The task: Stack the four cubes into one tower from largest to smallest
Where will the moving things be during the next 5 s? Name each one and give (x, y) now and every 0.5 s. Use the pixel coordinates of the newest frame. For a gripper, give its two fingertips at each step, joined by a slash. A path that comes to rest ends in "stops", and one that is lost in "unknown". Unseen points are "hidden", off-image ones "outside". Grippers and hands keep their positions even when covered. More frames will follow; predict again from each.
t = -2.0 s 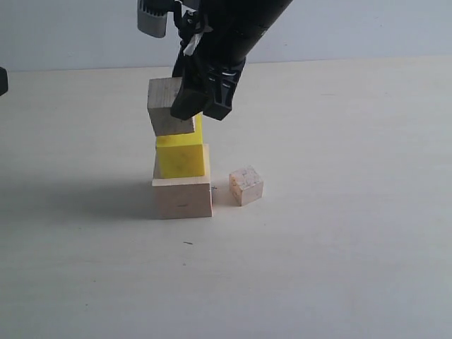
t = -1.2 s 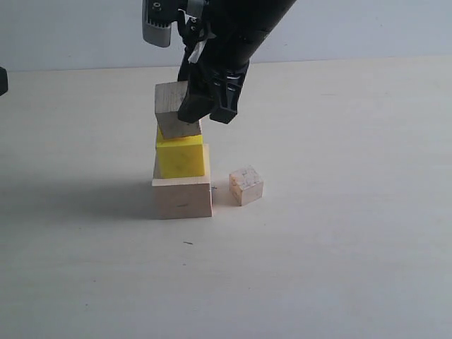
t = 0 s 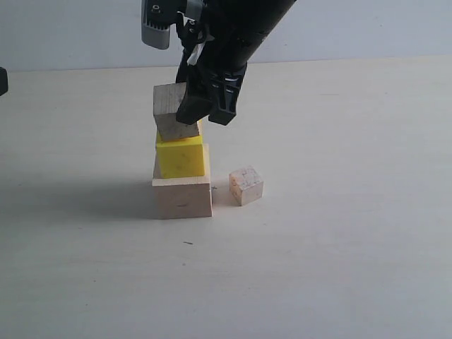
robot's right gripper: (183, 121)/(182, 86) (183, 121)/(182, 86) (182, 120)/(182, 85) (181, 125)/(182, 84) (181, 121)/(181, 87) (181, 121)/(181, 87) (180, 113)/(181, 79) (174, 112)/(176, 77) (178, 118)/(179, 84) stops

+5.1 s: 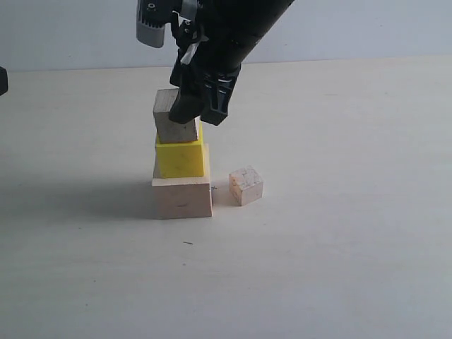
robot's left gripper: (1, 77)/(1, 78) (1, 77)/(1, 78) (1, 77)/(1, 78) (1, 77)/(1, 78) (1, 77)/(1, 78) (1, 77)/(1, 78) (1, 77)/(1, 78) (1, 78)/(2, 79) (2, 82)/(3, 82) (2, 82)/(3, 82) (4, 87)/(5, 87)
robot's right gripper: (175, 119)/(176, 85) (175, 123)/(177, 82) (182, 124)/(182, 83) (185, 125)/(185, 83) (184, 123)/(185, 81) (180, 84)/(185, 38) (193, 23)/(206, 7) (290, 40)/(290, 40) (276, 116)/(276, 115) (261, 138)/(262, 138) (268, 141)/(268, 141)

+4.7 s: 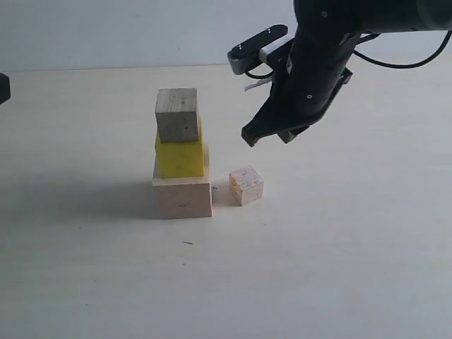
small wooden cube: (246, 186) (246, 186) (246, 186) (246, 186) (250, 186) (254, 154) (250, 94) (234, 75) (209, 75) (184, 75) (175, 75)
robot's left gripper: (3, 83)/(4, 84) (4, 87)/(5, 87) (4, 87)/(5, 87) (4, 87)/(5, 87) (4, 87)/(5, 87) (4, 87)/(5, 87) (4, 85)/(4, 86) (1, 79)/(2, 80) (2, 78)/(2, 79) (1, 74)/(1, 75) (1, 74)/(2, 74)
robot's right gripper: (281, 137)/(281, 137) (253, 152)/(266, 147) (234, 178)/(265, 164) (228, 185)/(259, 173) (229, 191)/(258, 179) (243, 172)/(267, 161) (233, 78)/(264, 73) (211, 72)/(247, 69) (173, 41)/(214, 46) (158, 56)/(202, 62) (155, 72)/(198, 78)

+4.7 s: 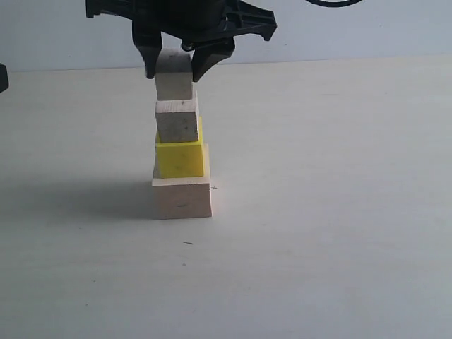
small wooden cube: (174, 75) (177, 75) (179, 76) (178, 82) (176, 81) (174, 83) (175, 85) stops
robot's right gripper: (149, 70)/(193, 75) (156, 71)/(199, 77) (156, 71)/(199, 77) (157, 78)/(199, 83) (155, 80)/(196, 84) (150, 79)/(192, 83) (152, 81)/(194, 85) (153, 81)/(194, 86) (148, 78)/(194, 84) (146, 78)/(196, 84) (150, 83)/(200, 88)

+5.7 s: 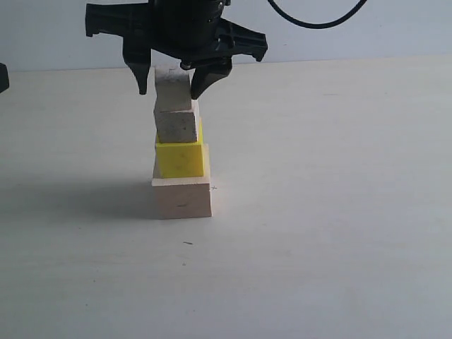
robot's left gripper: (1, 74)/(2, 74) (1, 74)/(2, 74) (3, 74)/(4, 74) (4, 75)/(4, 75) (4, 77)/(5, 77) (8, 92)/(9, 92) (12, 100)/(12, 101) (10, 99)/(10, 100) outside outside outside
robot's right gripper: (142, 87)/(193, 94) (145, 79)/(196, 85) (181, 27)/(196, 26) outside (425, 13)/(426, 13) outside outside stops

